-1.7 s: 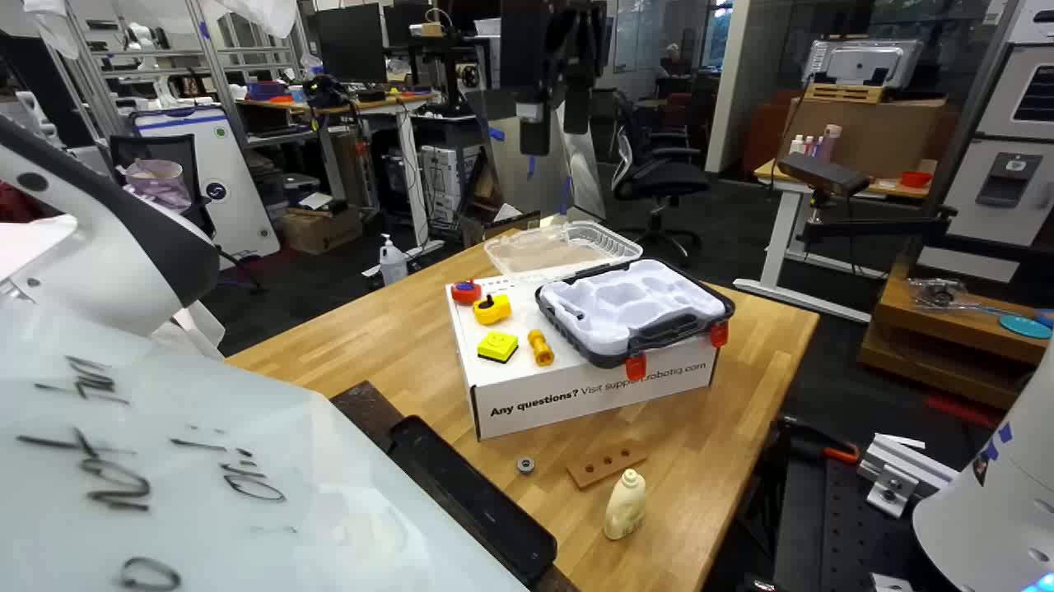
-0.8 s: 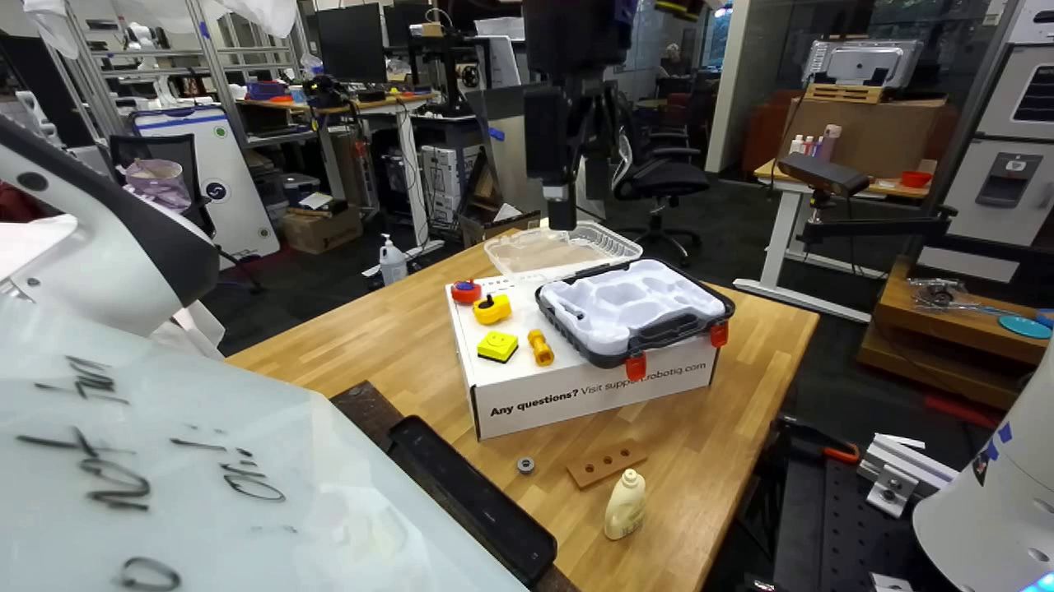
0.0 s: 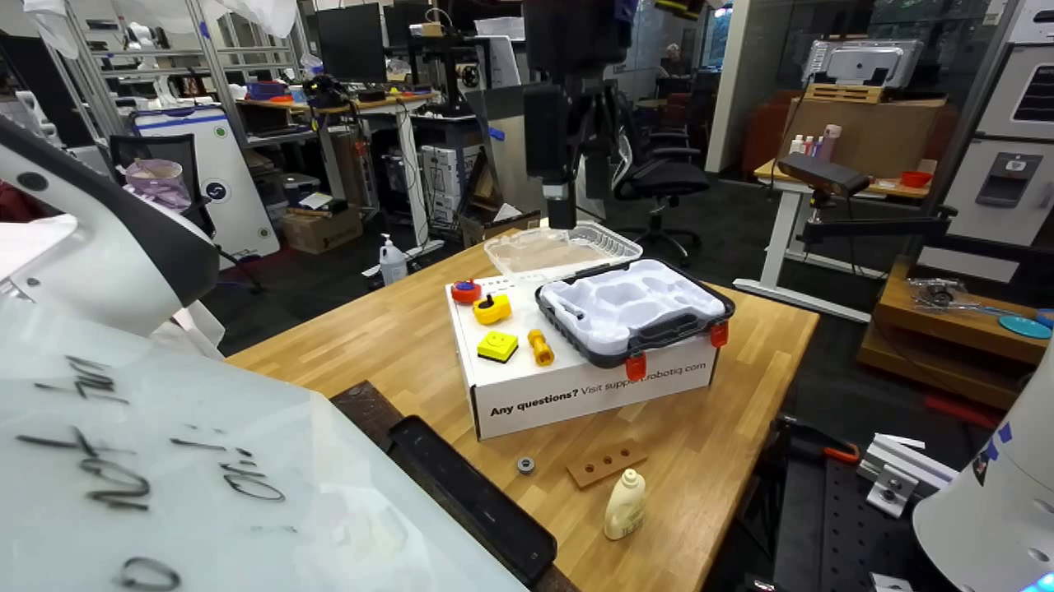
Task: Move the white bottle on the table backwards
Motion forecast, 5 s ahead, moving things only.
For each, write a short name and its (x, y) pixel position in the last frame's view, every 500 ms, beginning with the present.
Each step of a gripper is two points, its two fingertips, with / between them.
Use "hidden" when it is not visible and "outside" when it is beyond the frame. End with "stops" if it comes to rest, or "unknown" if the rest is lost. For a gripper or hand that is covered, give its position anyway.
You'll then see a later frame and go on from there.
gripper: (593, 196)/(563, 224) (587, 245)/(557, 278) (596, 323)/(569, 359) (595, 320)/(568, 355) (607, 362)/(585, 404) (642, 420)/(622, 467) (641, 420)/(620, 467) (632, 420)/(621, 472) (630, 457)/(636, 509) (631, 458)/(638, 509) (624, 448)/(632, 500)

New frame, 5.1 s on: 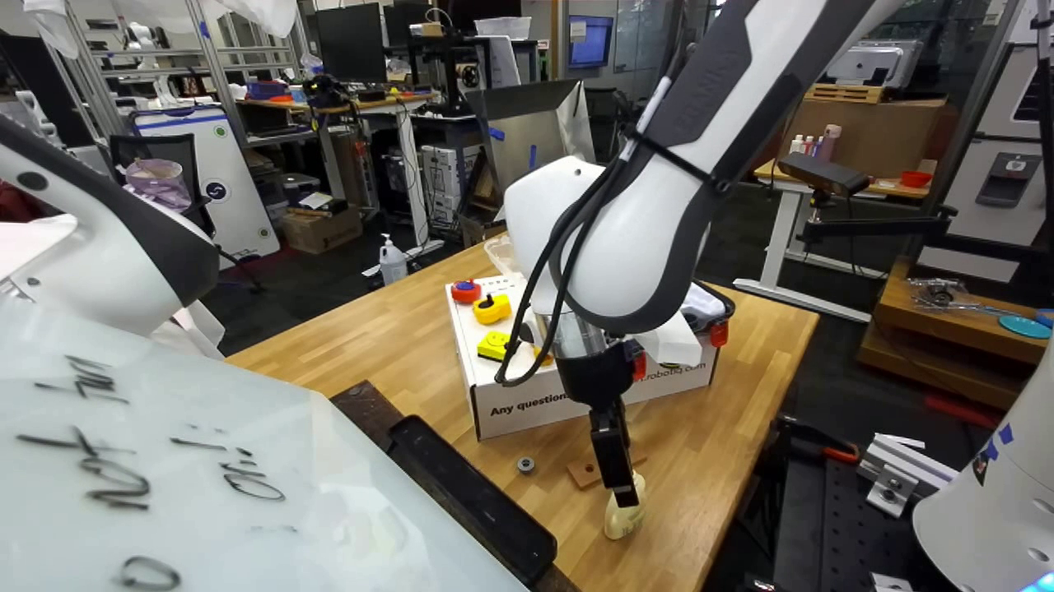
gripper: (619, 447)/(627, 498) (626, 459)/(639, 509) (626, 457)/(641, 508) (623, 458)/(649, 508) (630, 477)/(663, 519) (610, 475)/(641, 516) (607, 481)/(638, 522) (606, 480)/(637, 520) (612, 475)/(639, 514) (618, 485)/(636, 511) (622, 493)/(631, 507)

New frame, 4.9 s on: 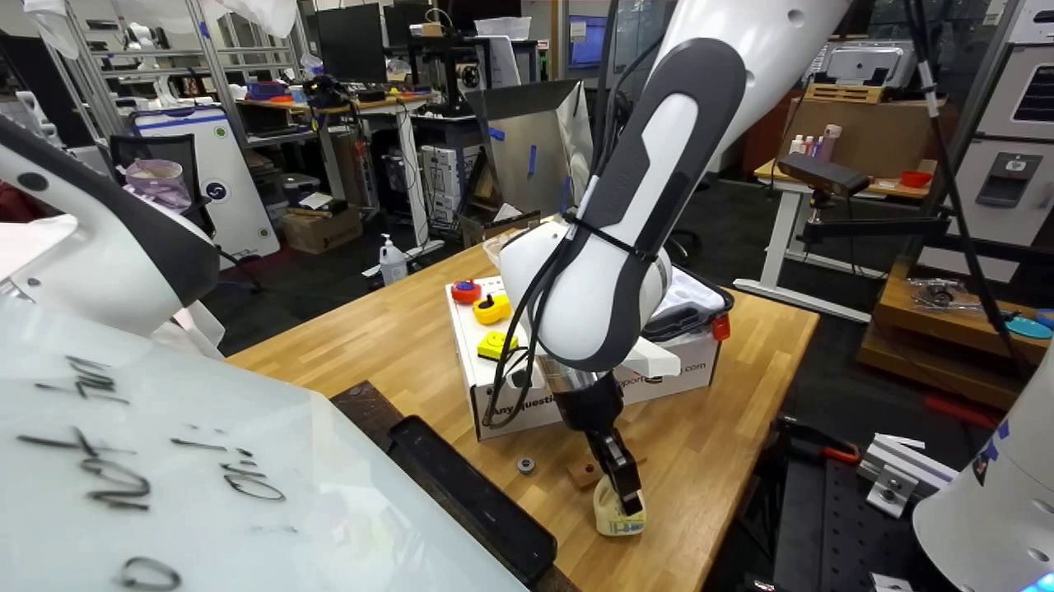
cream-white bottle: (619, 505) (605, 483) (588, 458) (568, 430) (567, 420) (567, 410) (556, 404) (522, 394) (477, 386) (453, 386) (448, 385)
gripper: (622, 493)/(632, 507) (611, 483)/(619, 497) (591, 445)/(599, 461) (572, 420)/(578, 437) (568, 398)/(572, 416) (573, 399)/(577, 417) (573, 400)/(577, 419) (524, 385)/(525, 402) (487, 385)/(487, 401) (458, 381)/(457, 397) (459, 381)/(457, 397)

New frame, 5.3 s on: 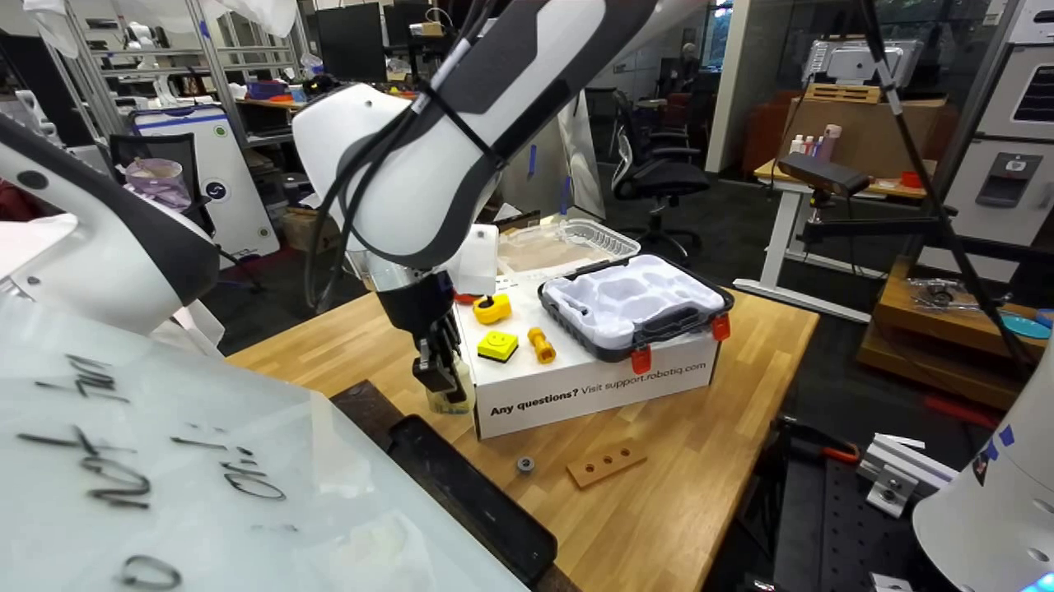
cream-white bottle: (448, 385) (425, 362) (407, 367) (397, 379) (400, 387) (403, 389) (408, 392) (412, 396) stops
gripper: (459, 381)/(457, 397) (437, 354)/(434, 370) (416, 363)/(413, 378) (409, 374)/(406, 389) (415, 388)/(411, 402) (415, 392)/(411, 406) (421, 394)/(417, 408) (425, 389)/(418, 413) (416, 369)/(402, 408) (395, 337)/(379, 375) (392, 310)/(371, 346)

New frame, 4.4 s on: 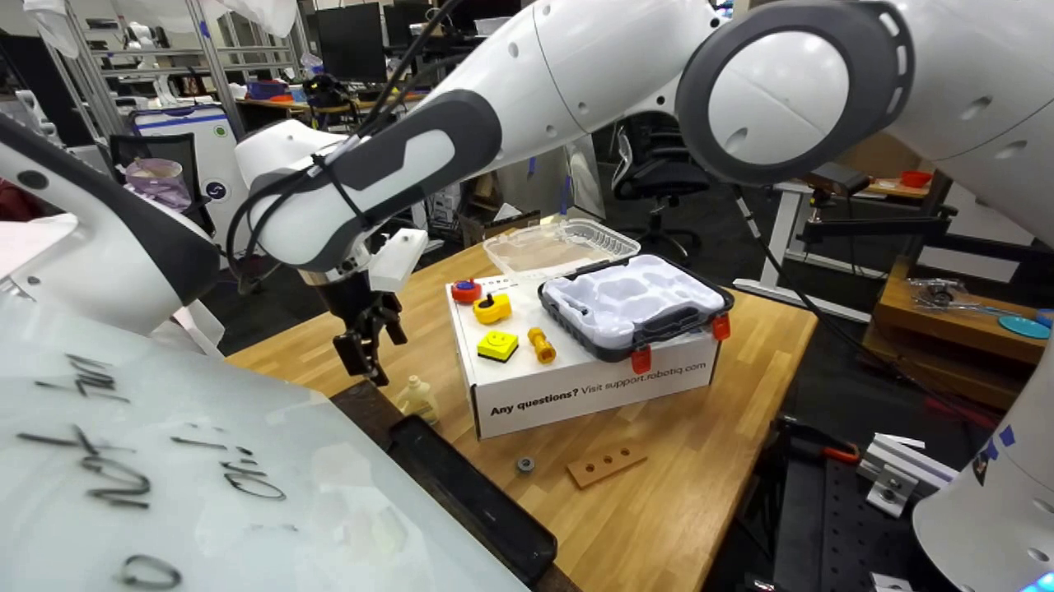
gripper: (399, 343)/(384, 381) (387, 313)/(367, 350) (415, 309)/(387, 345) (483, 307)/(455, 346) (608, 319)/(598, 361) stops

